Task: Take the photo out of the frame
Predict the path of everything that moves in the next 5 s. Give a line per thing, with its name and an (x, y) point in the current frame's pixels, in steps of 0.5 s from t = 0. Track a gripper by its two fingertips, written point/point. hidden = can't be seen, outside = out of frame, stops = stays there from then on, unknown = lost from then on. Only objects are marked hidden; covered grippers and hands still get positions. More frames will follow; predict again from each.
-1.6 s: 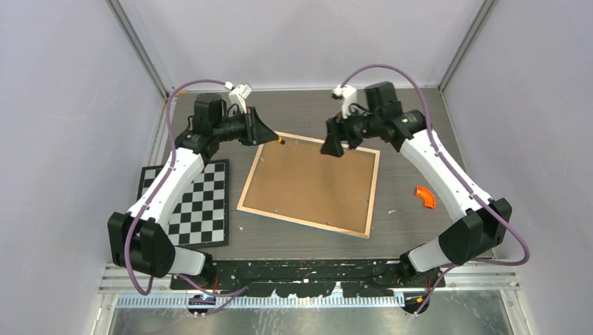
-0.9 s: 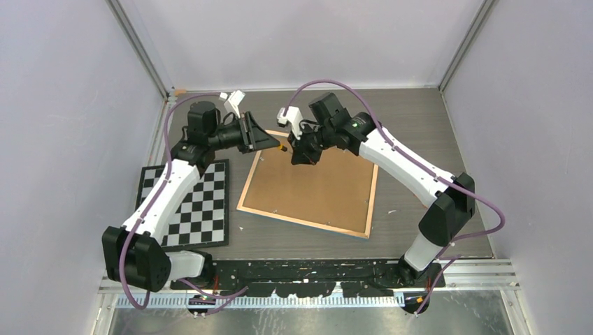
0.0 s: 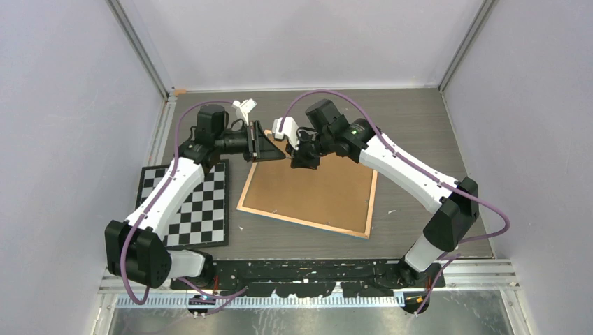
wooden picture frame with brown backing: (312, 182) (312, 182) (312, 182) (312, 182) (312, 182) (312, 182) (316, 171) (297, 181) stops
small orange-handled screwdriver: (286, 156) (273, 158) (260, 160) (251, 162) (248, 163) (253, 159) (254, 141) (272, 132) (274, 132) (276, 130) (282, 130)
robot's left gripper: (283, 156)/(285, 155) (269, 154)/(272, 153) (246, 164)/(249, 163) (246, 163)/(249, 161) (243, 163)/(246, 161) (249, 160)/(252, 158) (248, 141)/(251, 139) (266, 133)/(268, 131) (268, 133)/(271, 131) (271, 130)/(274, 128) (279, 131)/(282, 130)
robot's right gripper: (293, 164)/(293, 164) (300, 164)/(308, 147) (324, 155)/(336, 146) (316, 143)/(327, 134) (318, 143)/(322, 140) (320, 142)/(324, 139) (342, 139)/(348, 139) (332, 159)/(340, 161) (323, 126)/(336, 129) (315, 133)/(327, 135) (320, 135)/(322, 135)

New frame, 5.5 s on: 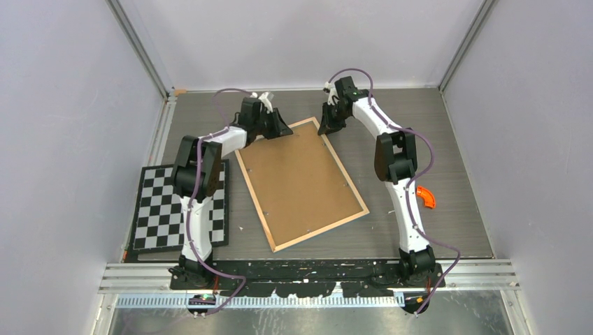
small orange-handled screwdriver: (292, 132) (288, 113) (287, 123) (286, 127) (287, 128) (289, 133) (301, 138) (311, 142) (312, 146) (314, 151) (312, 151)
robot's left gripper: (288, 133)/(291, 132) (286, 109)/(289, 110) (283, 125)/(287, 126) (284, 124)/(287, 125) (285, 126)/(288, 127) (288, 130)/(290, 132) (299, 134)/(302, 136) (310, 140)/(313, 142) (311, 143)/(313, 145) (314, 150)/(315, 153) (309, 146)/(312, 149)

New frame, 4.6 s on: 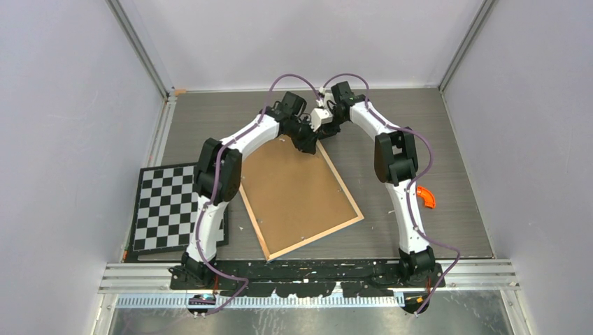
small orange-handled screwdriver: (314, 153) (311, 152) (312, 160) (326, 177) (335, 185) stops
robot's left gripper: (313, 149)/(315, 152) (307, 145)/(309, 148) (309, 156)/(311, 159) (327, 174)/(328, 178) (334, 181)/(336, 185) (335, 180)/(337, 183) (333, 178)/(335, 181) (334, 182)/(336, 185) (336, 182)/(337, 187) stops

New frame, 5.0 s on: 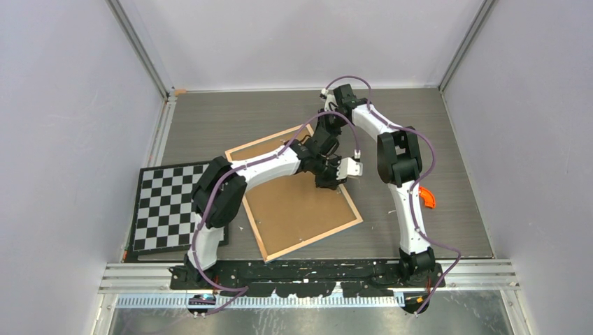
wooden picture frame with brown backing: (291, 190) (290, 190) (290, 191) (289, 193) (289, 193) (289, 193) (289, 193) (289, 193) (297, 180) (301, 168) (305, 156)
small orange-handled screwdriver: (335, 189) (335, 190) (333, 199) (331, 210) (324, 214) (297, 187) (287, 175) (285, 175) (267, 164) (244, 149) (222, 134)
robot's left gripper: (337, 186)/(336, 190) (337, 188)/(335, 193) (337, 193)/(334, 197) (338, 213)/(334, 216) (322, 214)/(320, 218) (296, 180)/(297, 183) (285, 171)/(287, 173) (283, 169)/(286, 172) (276, 166)/(279, 168) (254, 149)/(257, 150) (214, 132)/(217, 130)
robot's right gripper: (314, 141)/(316, 141) (314, 142)/(317, 142) (315, 144)/(317, 144) (315, 145)/(317, 145) (314, 144)/(318, 145) (311, 144)/(321, 145) (325, 168)/(338, 168) (337, 185)/(339, 184) (348, 149)/(350, 148) (325, 125)/(338, 119) (268, 157)/(279, 149)

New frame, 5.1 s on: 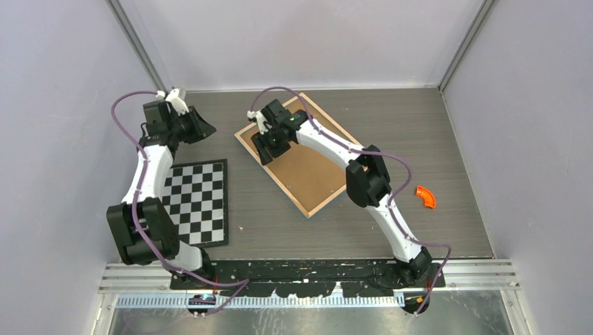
wooden picture frame with brown backing: (306, 153) (306, 153) (307, 156) (309, 166) (311, 172) stops
small orange-handled screwdriver: (216, 130) (215, 135) (217, 136) (221, 138) (246, 141) (289, 142) (336, 158) (366, 176) (368, 172) (365, 168) (362, 164)
robot's left gripper: (210, 130)/(214, 129) (209, 135)/(212, 134) (211, 135)/(215, 134) (216, 137)/(219, 136) (245, 141)/(248, 141) (280, 130)/(283, 131) (335, 152)/(337, 155) (365, 171)/(366, 175) (366, 167)/(368, 170) (361, 158)/(363, 161) (359, 156)/(361, 159)
robot's right gripper: (264, 163)/(275, 156) (263, 171)/(271, 163) (274, 179)/(274, 179) (298, 206)/(297, 204) (318, 218)/(313, 209) (340, 165)/(350, 153) (374, 179)/(387, 181) (377, 186)/(385, 188) stops

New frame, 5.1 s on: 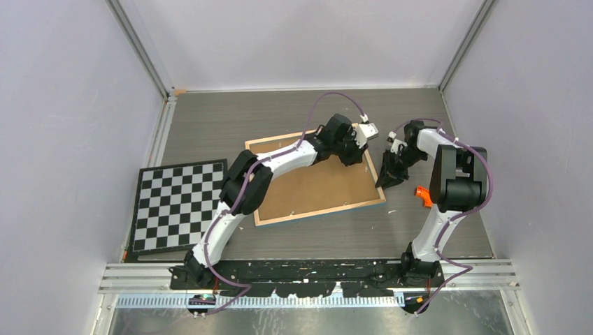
wooden picture frame with brown backing: (311, 173) (311, 173) (311, 173) (311, 173) (309, 172) (313, 170) (320, 159) (320, 159) (320, 159) (320, 159) (318, 164)
small orange-handled screwdriver: (361, 163) (364, 166) (362, 166) (353, 161) (323, 140) (301, 141) (292, 142) (287, 138) (282, 143) (279, 144) (277, 147)
robot's left gripper: (360, 157)/(362, 161) (362, 160)/(364, 163) (360, 160)/(362, 164) (355, 159)/(356, 163) (322, 135)/(325, 138) (298, 137)/(301, 139) (288, 137)/(291, 139) (284, 134)/(287, 135) (278, 139)/(281, 141) (274, 139)/(278, 141) (273, 142)/(277, 143)
robot's right gripper: (377, 187)/(381, 188) (377, 187)/(381, 188) (377, 187)/(381, 188) (376, 187)/(381, 188) (372, 186)/(376, 186) (379, 171)/(382, 169) (363, 128)/(374, 121) (367, 107)/(392, 108) (357, 167)/(377, 177) (355, 176)/(366, 181) (356, 179)/(363, 181)

